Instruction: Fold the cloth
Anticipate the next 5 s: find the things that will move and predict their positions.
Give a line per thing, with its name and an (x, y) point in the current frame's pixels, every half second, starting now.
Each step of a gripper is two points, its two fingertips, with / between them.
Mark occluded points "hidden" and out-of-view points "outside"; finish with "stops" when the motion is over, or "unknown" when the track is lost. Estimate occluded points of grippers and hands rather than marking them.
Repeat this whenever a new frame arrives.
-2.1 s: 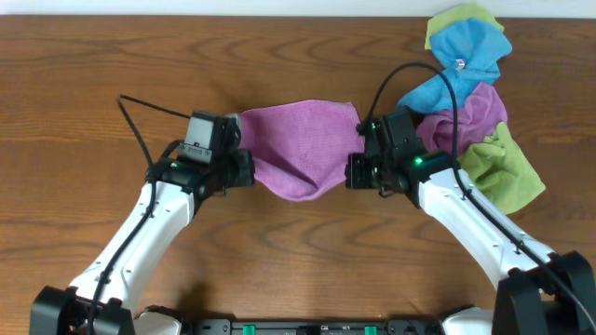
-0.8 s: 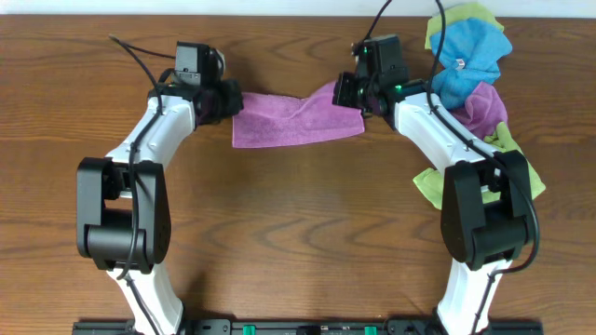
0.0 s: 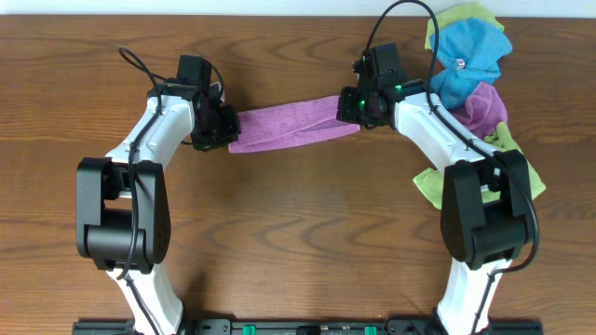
purple cloth with white tag: (293, 125) (293, 125) (293, 125) (293, 125) (293, 126) (292, 133) (289, 136) stops
robot's left gripper: (235, 138)/(235, 138) (219, 131)/(246, 121) (233, 100)/(234, 100) (242, 106)/(242, 106) (247, 111)/(248, 111) (238, 111)/(238, 111) (235, 121)/(236, 121) (234, 141)/(235, 141) stops
robot's right gripper: (343, 110)/(343, 110) (334, 114)/(355, 117) (349, 96)/(349, 96) (347, 102)/(347, 102) (348, 121)/(348, 121) (346, 139)/(346, 139) (345, 122)/(345, 122) (388, 100)/(396, 101) (359, 115)/(378, 121) (349, 130)/(365, 137) (341, 131)/(356, 139)

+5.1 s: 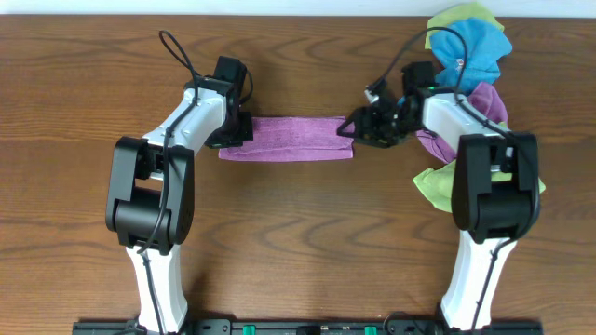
purple cloth with white tag: (289, 139) (292, 140) (301, 140) (310, 140) (295, 147) (290, 145) stops
robot's left gripper: (235, 143)/(235, 143) (237, 137)/(237, 137) (168, 78)/(169, 78) (163, 80)/(164, 80) (164, 84)/(164, 84) (164, 91)/(167, 90) (205, 144)/(236, 127) (249, 156)/(274, 137) (249, 161)/(274, 141) (246, 166)/(272, 146) (249, 167)/(274, 147)
robot's right gripper: (336, 132)/(352, 139) (340, 142)/(340, 142) (397, 120)/(397, 120) (319, 127)/(319, 127) (269, 142)/(290, 136) (292, 137)/(292, 137) (323, 115)/(323, 115) (331, 113)/(331, 113) (328, 121)/(328, 121) (325, 122)/(325, 122) (314, 126)/(314, 126)

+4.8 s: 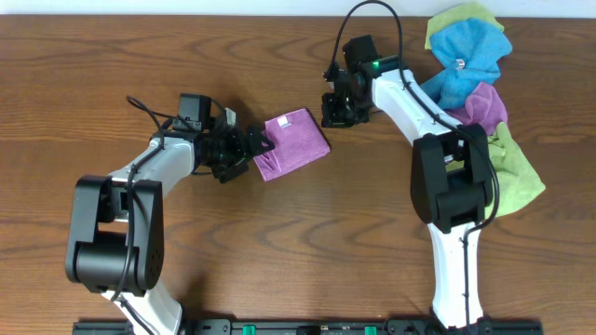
purple cloth with white tag: (290, 145) (284, 149) (286, 149) (204, 101) (136, 73) (112, 34) (128, 55) (128, 63) stops
robot's left gripper: (248, 167)/(273, 146) (254, 167)/(279, 147) (266, 157)/(266, 157) (191, 100)/(191, 99) (125, 73)/(125, 72) (108, 39)/(108, 38) (124, 66)/(121, 51) (122, 98)/(113, 61) (101, 96)/(123, 60) (140, 105)/(186, 90) (146, 168)/(199, 164)
robot's right gripper: (323, 124)/(323, 124) (306, 131)/(306, 131) (306, 138)/(306, 138) (329, 125)/(329, 125) (329, 118)/(329, 118) (330, 119)/(330, 119) (329, 119)/(329, 119) (329, 121)/(329, 121) (341, 106)/(341, 106) (382, 92)/(382, 92) (406, 133)/(406, 133)

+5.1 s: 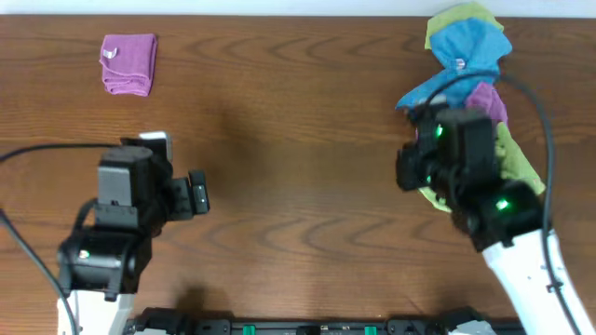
robot's left gripper: (152, 181)/(203, 177) (157, 175)/(206, 171) (157, 178)/(207, 175) (134, 187)/(185, 182) (142, 205)/(190, 200) (152, 208)/(198, 206) stops
robot's right gripper: (404, 150)/(404, 150) (380, 165)/(429, 155) (380, 165)/(429, 155) (380, 165)/(429, 155) (381, 165)/(430, 155) (381, 165)/(430, 155) (381, 165)/(430, 155) (388, 168)/(438, 157) (418, 200)/(470, 197) (414, 206)/(464, 202) (414, 206)/(464, 202)

